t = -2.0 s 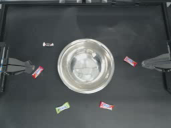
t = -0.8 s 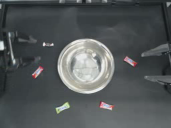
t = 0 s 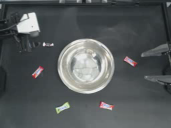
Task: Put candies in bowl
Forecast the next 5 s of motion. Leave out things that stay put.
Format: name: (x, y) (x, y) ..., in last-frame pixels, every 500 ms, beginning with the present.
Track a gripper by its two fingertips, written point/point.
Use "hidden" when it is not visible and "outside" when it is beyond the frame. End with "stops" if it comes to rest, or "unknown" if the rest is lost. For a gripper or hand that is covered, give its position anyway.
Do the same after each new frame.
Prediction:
brown and white twist-wrapped candy: (48, 45) (48, 45) (48, 45) (48, 45) (48, 45) (49, 45) (54, 45) (60, 44) (69, 46) (80, 58) (83, 62)
left gripper: (37, 30)/(40, 44) (44, 34)/(46, 47) (49, 37)/(49, 50) (49, 38)/(50, 51) (49, 40)/(50, 50) (49, 43)/(49, 47) (54, 44)/(54, 46) (61, 43)/(61, 45) (69, 45)/(69, 47) (81, 55)/(82, 60) (83, 54)/(84, 65)

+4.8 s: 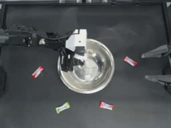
brown and white twist-wrapped candy: (81, 61) (86, 63) stops
left gripper: (83, 56)/(84, 64) (83, 51)/(84, 68) (65, 44)/(64, 63) (46, 44)/(48, 63) (44, 48)/(45, 66) (41, 48)/(42, 67) (40, 48)/(41, 67) (39, 48)/(40, 67) stops
right gripper: (142, 56)/(145, 77) (141, 57)/(144, 77) (141, 57)/(144, 77) (142, 57)/(145, 77) (150, 36)/(145, 49) (141, 37)/(139, 53) (134, 42)/(132, 57) (132, 51)/(128, 64) (132, 56)/(127, 68) (132, 57)/(128, 67) (131, 60)/(129, 63)

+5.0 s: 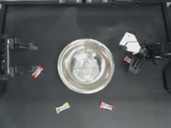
red wrapped candy: (130, 61) (130, 63) (131, 59) (124, 50) (106, 57) (95, 67) (95, 70) stops
left gripper: (37, 48)/(39, 67) (37, 48)/(39, 67) (37, 48)/(39, 67) (37, 48)/(39, 67) (37, 48)/(39, 67) (39, 49)/(40, 67) (40, 49)/(40, 67) (40, 50)/(40, 68) (40, 51)/(39, 69) (32, 50)/(36, 64) (27, 52)/(35, 63)
right gripper: (131, 60)/(129, 63) (130, 62)/(129, 65) (131, 57)/(130, 60) (124, 48)/(123, 50) (107, 55)/(105, 57) (95, 58)/(92, 66) (96, 52)/(91, 67) (111, 48)/(110, 64) (132, 51)/(133, 69) (134, 52)/(135, 70) (134, 53)/(134, 71)

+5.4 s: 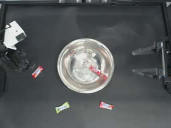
red and pink wrapped candy: (38, 72) (38, 72) (38, 72) (38, 72) (38, 72) (38, 72) (38, 72) (38, 72) (41, 66) (56, 55) (74, 55)
left gripper: (28, 55)/(35, 65) (30, 60)/(36, 70) (34, 65)/(39, 75) (34, 66)/(41, 76) (35, 67)/(43, 77) (35, 68)/(44, 77) (36, 69)/(42, 76) (37, 71)/(39, 74) (41, 65)/(42, 67) (56, 54)/(58, 56) (76, 53)/(78, 57)

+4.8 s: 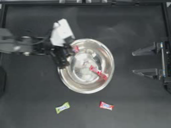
red and pink wrapped candy: (72, 52) (78, 60) (78, 62) stops
left gripper: (73, 51)/(74, 54) (81, 55)/(85, 63) (83, 53)/(89, 69) (67, 44)/(69, 62) (55, 47)/(56, 65) (49, 53)/(49, 71) (46, 53)/(46, 71) stops
right gripper: (132, 54)/(132, 71) (132, 54)/(132, 71) (132, 54)/(132, 71) (132, 54)/(133, 71) (131, 56)/(131, 74) (125, 64)/(124, 81) (115, 82)/(115, 98) (109, 97)/(108, 113) (106, 99)/(104, 114) (106, 100)/(103, 113) (106, 102)/(104, 110)

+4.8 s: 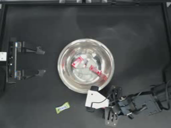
red and white wrapped candy: (107, 106) (107, 105) (105, 103) (97, 83) (92, 61) (93, 62) (87, 65) stops
left gripper: (45, 53)/(46, 71) (45, 53)/(46, 71) (45, 53)/(46, 71) (45, 54)/(46, 71) (45, 54)/(45, 71) (45, 54)/(46, 71) (45, 54)/(46, 72) (45, 55)/(46, 72) (44, 61)/(48, 77) (46, 70)/(52, 84) (54, 85)/(60, 98)
right gripper: (106, 101)/(104, 112) (106, 103)/(105, 107) (105, 101)/(104, 104) (98, 81)/(97, 84) (92, 60)/(90, 62) (92, 55)/(88, 64) (95, 53)/(91, 67) (111, 56)/(110, 73) (119, 58)/(118, 75) (126, 59)/(126, 76) (131, 58)/(131, 76)

